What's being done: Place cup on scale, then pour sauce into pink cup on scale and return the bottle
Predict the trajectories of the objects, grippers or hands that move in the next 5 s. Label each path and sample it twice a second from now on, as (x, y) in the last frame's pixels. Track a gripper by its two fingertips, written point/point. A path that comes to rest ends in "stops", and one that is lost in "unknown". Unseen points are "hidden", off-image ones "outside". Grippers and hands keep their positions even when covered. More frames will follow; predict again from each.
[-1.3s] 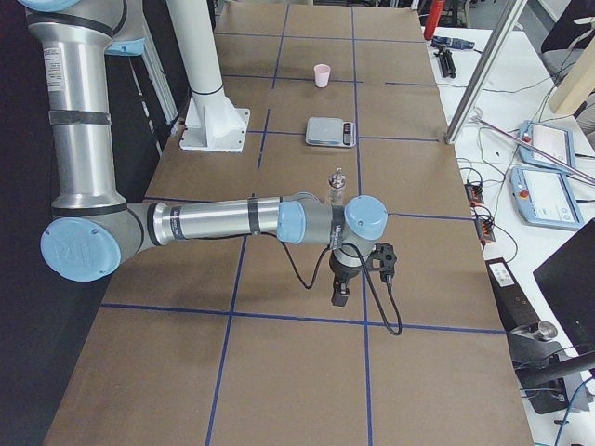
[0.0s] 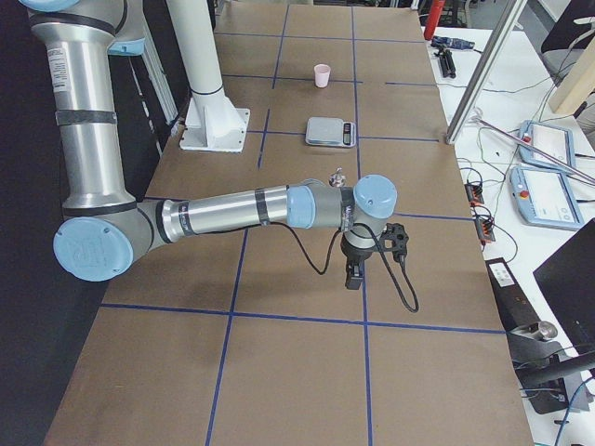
robot's left gripper: outside/(356, 3) (358, 6)/(351, 14) (342, 32)/(340, 39) (334, 47)/(333, 55) (329, 53)/(329, 63) (325, 58)/(324, 68) (325, 61)/(324, 70) (324, 63)/(323, 72) (322, 64)/(320, 74) (320, 69)/(319, 75) (317, 71)/(317, 72)
robot's right gripper: (348, 254)/(349, 284) (354, 241)/(358, 270) (354, 241)/(358, 269) (356, 238)/(360, 267) stops

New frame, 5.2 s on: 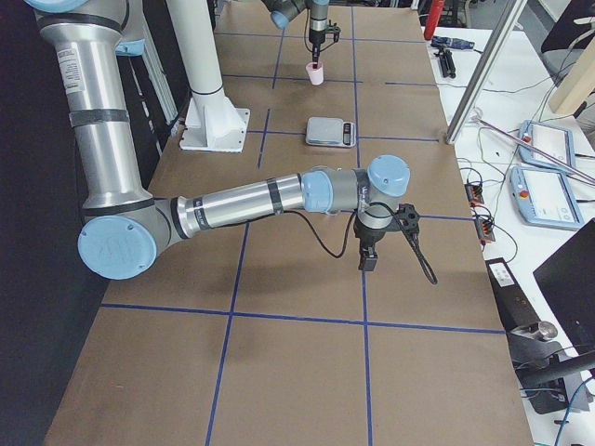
pink cup: (315, 73) (318, 74) (321, 75) (324, 79) (327, 94) (329, 109) (329, 115) stops
robot's left gripper: (315, 69)/(315, 69) (314, 63)/(314, 64) (315, 64)/(315, 64) (321, 74)/(322, 75) (330, 93)/(330, 93) (327, 108)/(327, 108) (322, 112)/(322, 112) (322, 112)/(322, 113) (321, 112)/(322, 113) (318, 107)/(325, 114) (316, 92)/(325, 102)

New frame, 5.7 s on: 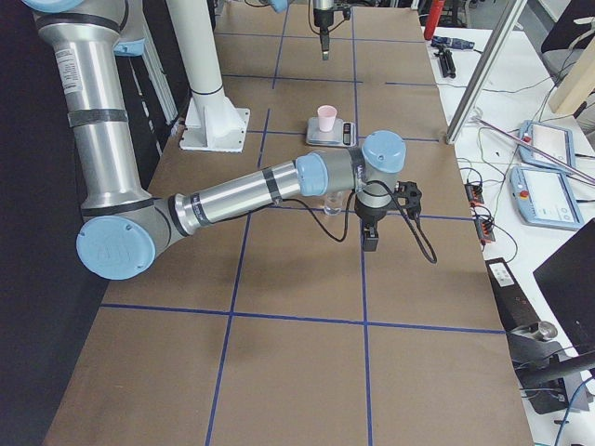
robot's left gripper: (325, 54)/(325, 62) (351, 26)/(346, 37) (363, 10)/(359, 21) (364, 8)/(359, 20) (358, 9)/(354, 21) stops
robot's right gripper: (363, 218)/(366, 248) (367, 198)/(370, 225) (361, 165)/(361, 191) (338, 142)/(336, 165) (320, 136)/(317, 157) (311, 152)/(307, 173) (306, 155)/(302, 176) (309, 156)/(306, 176) (311, 165)/(309, 184) (310, 181)/(310, 201) (311, 182)/(311, 201)

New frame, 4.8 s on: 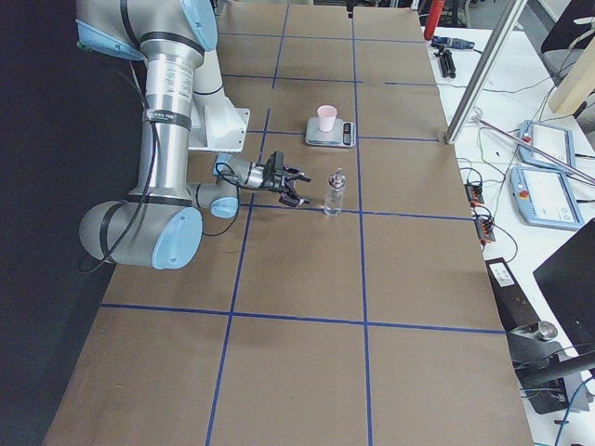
robot's right gripper: (311, 182)/(311, 202) (312, 181)/(312, 200) (315, 178)/(315, 197) (321, 182)/(321, 201) (330, 183)/(329, 202) (334, 187)/(334, 205) (337, 188)/(336, 206) (339, 189)/(338, 207) (340, 186)/(339, 204) stops

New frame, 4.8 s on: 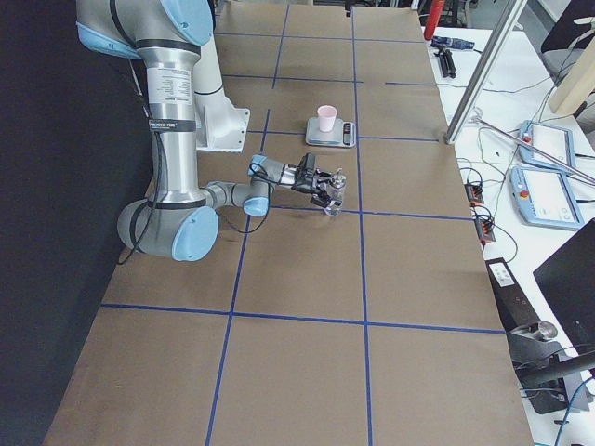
clear glass sauce bottle: (335, 194) (337, 185) (339, 176) (341, 167) (344, 158) (348, 150) (348, 142) (348, 135) (348, 129) (346, 123) (344, 124)
robot's right gripper: (342, 186)/(341, 204) (345, 189)/(344, 202) (348, 179)/(349, 192) (349, 162)/(352, 174) (351, 148)/(356, 156) (354, 149)/(360, 152) (356, 137)/(361, 138) (356, 133)/(361, 132) (355, 131)/(358, 127) (354, 124)/(357, 120) (353, 125)/(356, 118)

